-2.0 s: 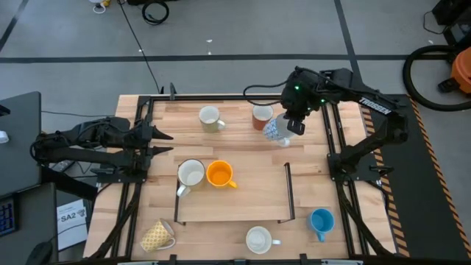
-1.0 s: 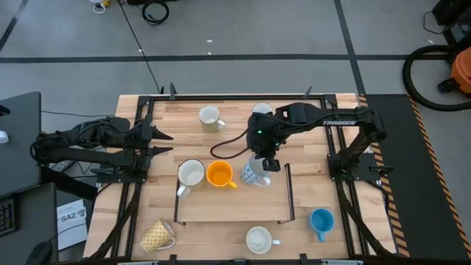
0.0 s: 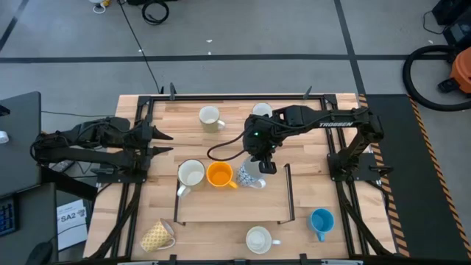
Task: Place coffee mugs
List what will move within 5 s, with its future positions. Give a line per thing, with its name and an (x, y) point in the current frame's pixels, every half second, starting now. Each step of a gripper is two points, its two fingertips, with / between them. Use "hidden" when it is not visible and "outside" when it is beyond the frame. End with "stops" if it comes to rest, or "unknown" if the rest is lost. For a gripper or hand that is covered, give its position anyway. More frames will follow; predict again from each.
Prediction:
robot's right gripper: (252, 163)/(252, 160) (250, 162)/(250, 159) (250, 165)/(249, 159) (249, 165)/(248, 158) (248, 166)/(248, 158) (250, 168)/(253, 161) (251, 168)/(254, 164) (250, 167)/(251, 164) (248, 166)/(249, 163) (244, 164)/(246, 158) (247, 157)/(247, 150)

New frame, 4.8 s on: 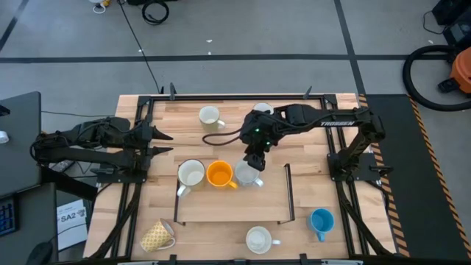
pale green mug: (210, 119) (210, 119) (210, 119) (210, 119) (210, 119) (210, 120) (208, 121) (206, 123) (203, 121) (197, 111) (190, 108)
robot's left gripper: (174, 139)/(174, 149) (177, 129)/(179, 138) (186, 105)/(191, 111) (189, 95)/(195, 97) (191, 102)/(197, 104) (197, 111)/(203, 113) (198, 117)/(204, 119) (198, 118)/(202, 119) (199, 119)/(200, 119) (193, 111)/(195, 111) (179, 92)/(180, 93)
robot's right gripper: (244, 161)/(246, 154) (259, 146)/(258, 138) (273, 137)/(273, 129) (272, 129)/(273, 121) (273, 122)/(274, 115) stops

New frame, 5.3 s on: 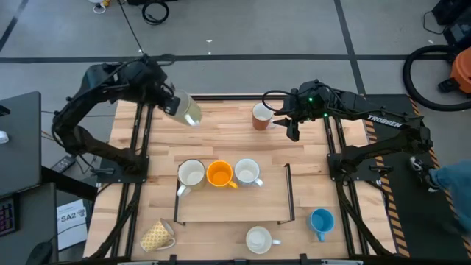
pale green mug: (185, 109) (189, 148) (191, 194) (196, 210) (198, 212) (200, 212) (201, 210) (196, 206) (188, 202) stops
robot's left gripper: (173, 101)/(174, 102) (179, 140)/(181, 141) (183, 185)/(184, 185) (185, 201)/(187, 202) (185, 207)/(187, 208) (187, 208)/(189, 208) (188, 207)/(189, 208) (184, 202)/(185, 203) (172, 197)/(174, 198) (174, 201)/(177, 201) (175, 202)/(179, 203)

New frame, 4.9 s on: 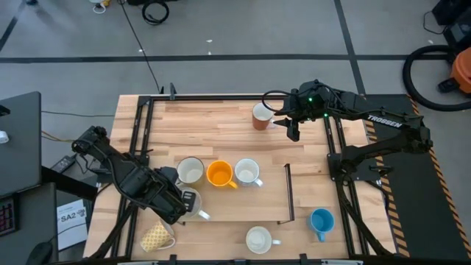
terracotta red mug: (263, 117) (263, 117) (263, 117) (263, 117) (263, 117) (263, 117) (263, 117) (264, 117) (266, 112) (269, 104) (270, 100)
robot's left gripper: (175, 202)/(179, 202) (173, 201)/(181, 203) (168, 191)/(176, 195) (163, 133)/(167, 141) (159, 122)/(164, 130) (169, 134)/(173, 141) (176, 136)/(179, 144) stops
robot's right gripper: (273, 124)/(274, 116) (273, 124)/(274, 116) (274, 120)/(275, 112) (270, 103)/(274, 97) (269, 100)/(273, 96) (266, 106)/(270, 102) (266, 109)/(270, 105) (267, 108)/(268, 106) (267, 107)/(268, 107) (271, 94)/(272, 93) (272, 82)/(273, 81)

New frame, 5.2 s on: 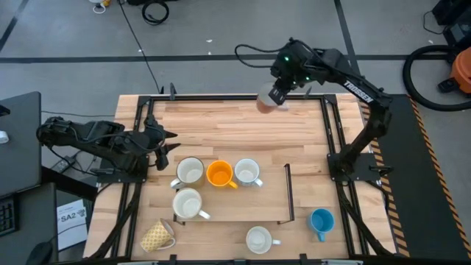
terracotta red mug: (270, 98) (266, 126) (262, 163) (247, 200) (237, 213) (233, 211) (228, 209) (226, 207) (225, 206) stops
robot's right gripper: (273, 88)/(274, 87) (269, 114)/(270, 113) (267, 150)/(268, 148) (250, 187)/(251, 186) (238, 199)/(239, 197) (232, 199)/(233, 197) (229, 197)/(230, 196) (227, 194)/(228, 193) (227, 194)/(228, 191) (225, 192)/(226, 190) (221, 194)/(224, 188)

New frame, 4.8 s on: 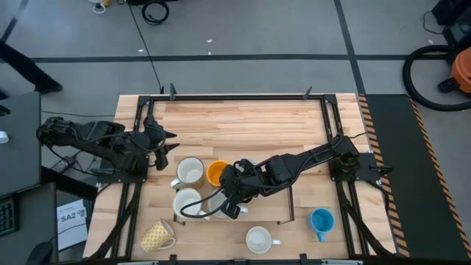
robot's left gripper: (177, 136)/(180, 144) (177, 136)/(180, 144) (177, 136)/(180, 144) (177, 136)/(180, 144) (177, 136)/(180, 144) (178, 138)/(180, 147) (166, 164)/(166, 172) (161, 187)/(159, 195) (163, 213)/(158, 221) (167, 219)/(164, 227) (163, 228)/(159, 235)
robot's right gripper: (223, 193)/(225, 189) (221, 194)/(224, 187) (217, 192)/(220, 186) (216, 193)/(219, 186) (217, 194)/(219, 187) (214, 194)/(216, 187) (231, 192)/(231, 184) (250, 190)/(250, 182) (250, 193)/(250, 185) stops

